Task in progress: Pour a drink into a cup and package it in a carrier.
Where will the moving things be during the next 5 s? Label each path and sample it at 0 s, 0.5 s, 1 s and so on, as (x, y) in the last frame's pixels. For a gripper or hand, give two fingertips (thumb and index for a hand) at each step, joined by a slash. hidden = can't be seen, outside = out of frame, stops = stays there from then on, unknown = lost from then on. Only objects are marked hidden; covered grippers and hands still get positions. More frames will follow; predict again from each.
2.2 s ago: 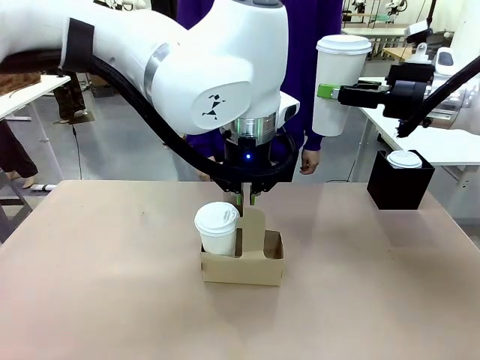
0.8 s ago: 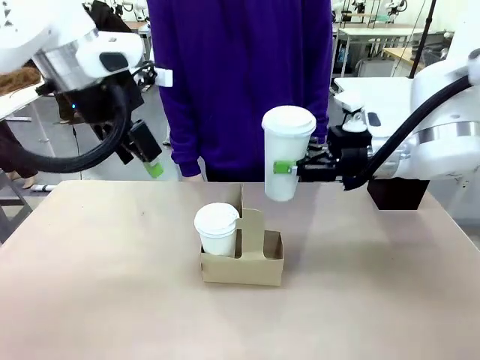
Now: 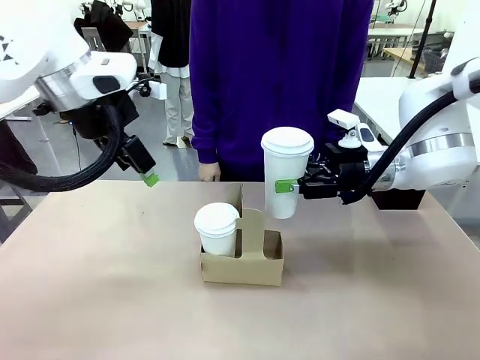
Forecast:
white lidded paper cup: (285, 172) (283, 182) (278, 196) (273, 209) (270, 224) (267, 234) (265, 239) stops
robot's left gripper: (154, 182)/(131, 166) (128, 186)/(113, 168) (119, 192)/(108, 172) stops
robot's right gripper: (267, 171)/(275, 185) (262, 181)/(275, 196) (252, 196)/(265, 212) (252, 207)/(265, 223) (252, 220)/(264, 237) (250, 231)/(262, 247) (252, 229)/(267, 249) (265, 223)/(281, 245) (295, 202)/(307, 223) (373, 193)/(376, 210) (422, 207)/(420, 222)

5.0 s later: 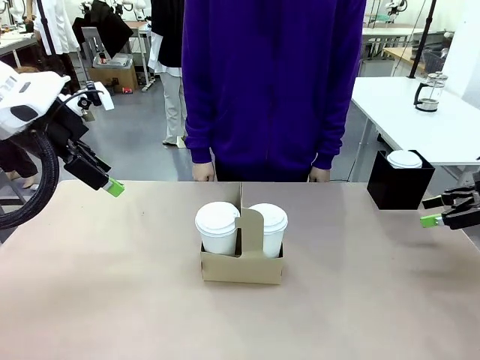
white lidded paper cup: (265, 240) (265, 240) (265, 240) (267, 231) (295, 169) (339, 110) (384, 99) (414, 98) (424, 98) (435, 97) (435, 97)
white lidded paper cup: (219, 238) (219, 238) (219, 238) (221, 230) (267, 171) (334, 116) (398, 101) (441, 99) (446, 98) (452, 97) (452, 97)
brown cardboard cup carrier: (242, 247) (242, 247) (242, 247) (242, 239) (280, 178) (336, 118) (388, 106) (425, 102) (434, 101) (443, 100) (443, 100)
hand on the left: (211, 182)/(205, 187) (221, 171)/(217, 176) (235, 144)/(228, 156) (249, 184)/(241, 189) (289, 135)/(283, 139) (346, 79)/(340, 84) (402, 70)/(399, 75) (442, 73)/(445, 76) (453, 72)/(457, 74) (464, 70)/(469, 73) (349, 139)/(343, 142)
hand on the right: (311, 184)/(316, 190) (312, 184)/(316, 189) (313, 181)/(317, 185) (302, 160)/(304, 164) outside outside outside outside outside outside outside

